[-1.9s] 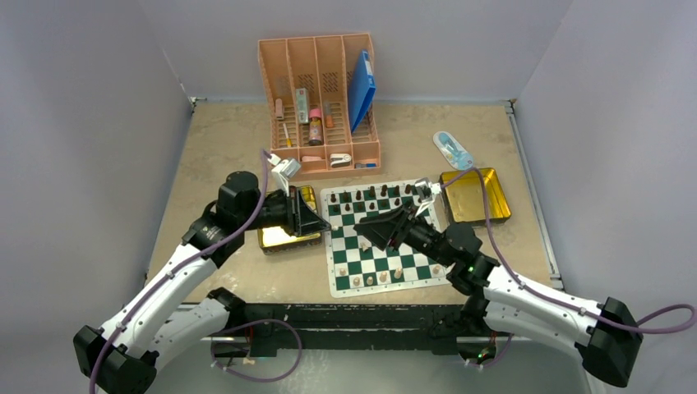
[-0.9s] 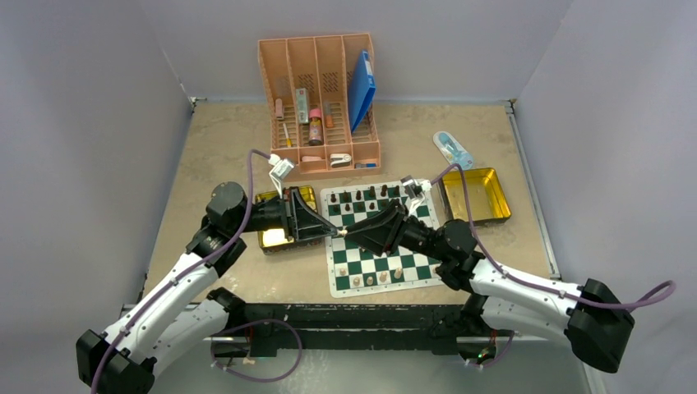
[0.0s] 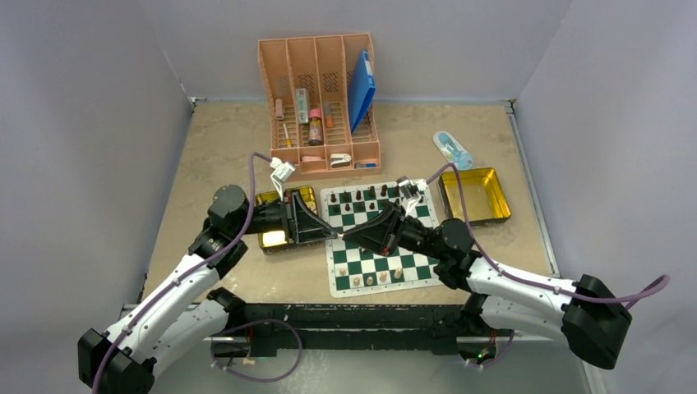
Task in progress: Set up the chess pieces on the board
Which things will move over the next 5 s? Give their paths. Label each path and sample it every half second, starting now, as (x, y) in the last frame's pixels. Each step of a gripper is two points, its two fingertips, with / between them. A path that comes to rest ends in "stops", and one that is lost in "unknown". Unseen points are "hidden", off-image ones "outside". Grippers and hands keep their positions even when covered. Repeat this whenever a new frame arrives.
light wooden pawn: (341, 235) (376, 217) hidden hidden hidden hidden hidden hidden (409, 261) stops
robot's left gripper: (336, 230)/(336, 232) (324, 215)/(333, 221) (306, 224)/(321, 231) (301, 223)/(316, 233) (289, 220)/(307, 231) (285, 218)/(303, 228) (285, 217)/(303, 228) (284, 217)/(302, 228) (283, 217)/(301, 227) (262, 200)/(284, 206) (239, 194)/(263, 198)
robot's right gripper: (343, 235)/(343, 234) (380, 218)/(381, 217) (417, 250)/(419, 250) (420, 261)/(422, 261) (408, 258)/(410, 258) (409, 256)/(411, 256) (409, 257)/(411, 257) (406, 256)/(412, 256) (404, 245)/(411, 245) (347, 232)/(352, 230) (278, 313)/(282, 304)

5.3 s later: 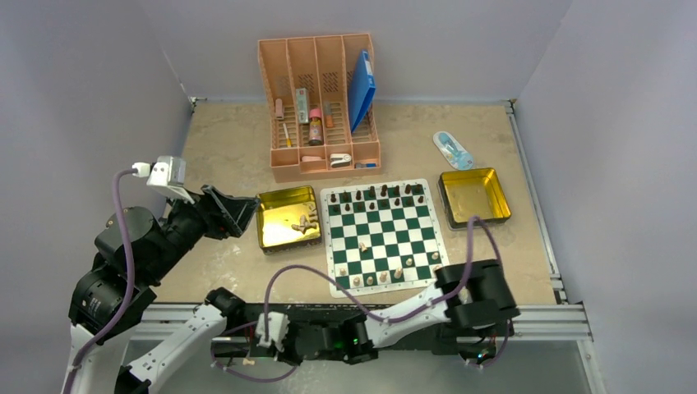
light wooden pawn: (248, 361) hidden hidden hidden hidden hidden (293, 293) (314, 271) (329, 258) (321, 264) (315, 262)
robot's left gripper: (235, 194)/(259, 197) (234, 195)/(257, 198) (237, 196)/(260, 199) (239, 197)/(261, 200) (240, 197)/(261, 200) (242, 201)/(261, 204) (257, 207)/(275, 213) (296, 229)/(302, 255) (314, 241)/(311, 266) (321, 252)/(315, 272) (322, 260)/(318, 273)
robot's right gripper: (265, 350)/(267, 341) (245, 367)/(246, 357) (244, 366)/(246, 356) (246, 365)/(247, 357) (248, 361)/(248, 355) (248, 359)/(249, 356) (271, 334)/(272, 331) (326, 258)/(327, 256) (334, 267)/(335, 265) (323, 266)/(324, 264) (318, 264)/(319, 262)

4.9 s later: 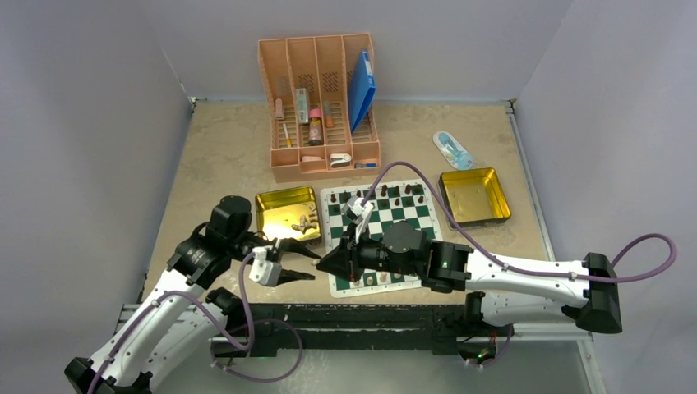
light wooden pawn: (316, 262) (314, 262) (315, 263) (321, 253) (324, 235) (323, 225) (326, 224) (337, 222) hidden hidden hidden
robot's left gripper: (321, 259)/(316, 276) (323, 260)/(318, 273) (321, 262)/(319, 266) (324, 254)/(322, 260) (325, 231)/(325, 236) (326, 221)/(327, 226) (326, 222)/(327, 226) (325, 213)/(329, 233) (311, 204)/(329, 214) (292, 203)/(314, 215) (289, 207)/(311, 219)
robot's right gripper: (318, 264)/(319, 262) (317, 264)/(318, 262) (318, 264)/(319, 262) (325, 258)/(328, 255) (338, 234)/(343, 229) (331, 226)/(338, 222) (325, 224)/(328, 222) (334, 222)/(334, 222) (369, 228)/(370, 228) (386, 236)/(388, 236) (402, 232)/(403, 232)

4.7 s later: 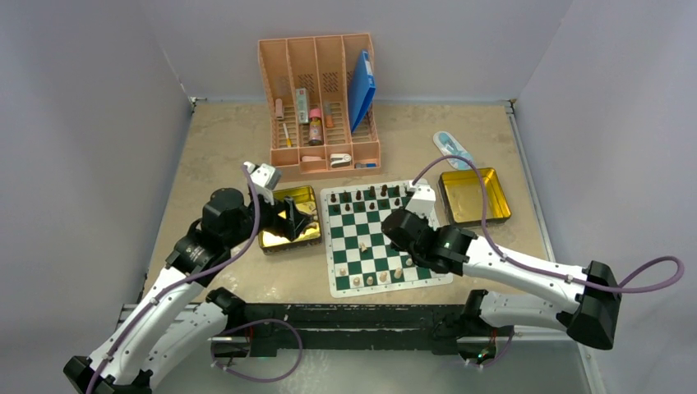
robot's left gripper: (289, 204)/(312, 216) (290, 208)/(312, 220) (297, 213)/(317, 226) (300, 215)/(319, 229) (302, 216)/(321, 230) (302, 216)/(321, 230) (302, 216)/(321, 230) (302, 216)/(321, 230) (300, 214)/(319, 229) (293, 210)/(313, 225) (290, 209)/(311, 223)
robot's right gripper: (395, 231)/(397, 231) (409, 239)/(410, 240) (418, 247)/(419, 247) (420, 253)/(421, 254) (421, 255)/(423, 255) (420, 256)/(424, 257) (419, 255)/(425, 257) (417, 253)/(427, 256) (386, 224)/(395, 225) (360, 223)/(368, 222) (357, 234)/(364, 231)

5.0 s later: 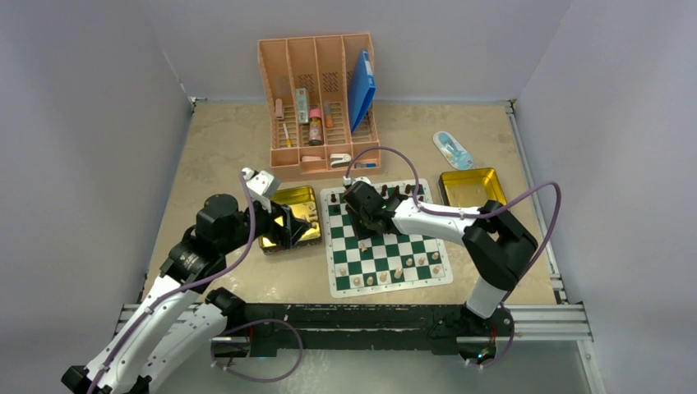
light wooden pawn: (363, 247) (363, 247) (363, 247) hidden hidden (342, 218) (342, 218) (342, 218) (343, 216) (341, 220) (337, 226)
robot's left gripper: (290, 209)/(311, 223) (289, 208)/(310, 223) (289, 208)/(309, 222) (296, 214)/(312, 221) (322, 221)/(330, 224) (337, 220)/(341, 221) (344, 223)/(346, 225) (346, 224)/(348, 225) (345, 225)/(346, 226) (339, 221)/(340, 224) (336, 233)/(336, 238)
robot's right gripper: (357, 234)/(363, 232) (356, 241)/(363, 238) (358, 243)/(360, 243) (349, 224)/(351, 224) (340, 211)/(341, 211) (341, 209)/(342, 209) (341, 207)/(342, 207) (342, 210)/(342, 210) (347, 215)/(349, 215) (357, 220)/(362, 218) (340, 232)/(345, 228)

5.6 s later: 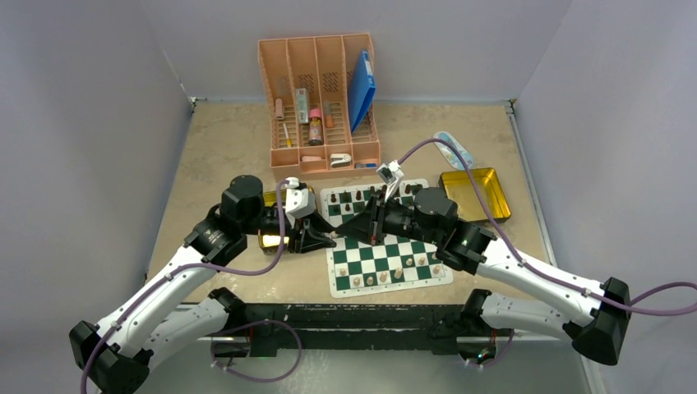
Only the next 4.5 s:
light wooden pawn: (333, 234) hidden hidden hidden hidden hidden hidden hidden (394, 263) (394, 263)
robot's left gripper: (336, 231)/(337, 243) (325, 218)/(335, 243) (306, 207)/(325, 231) (297, 203)/(319, 225) (296, 203)/(318, 224) (296, 203)/(318, 224) (296, 203)/(318, 224) (295, 202)/(318, 222) (288, 205)/(311, 213) (291, 213)/(302, 214)
robot's right gripper: (338, 227)/(338, 227) (379, 224)/(381, 224) (393, 241)/(395, 242) (395, 254)/(396, 254) (395, 257)/(397, 257) (392, 257)/(395, 257) (392, 259)/(396, 259) (388, 259)/(400, 259) (381, 240)/(399, 241) (384, 220)/(400, 220)

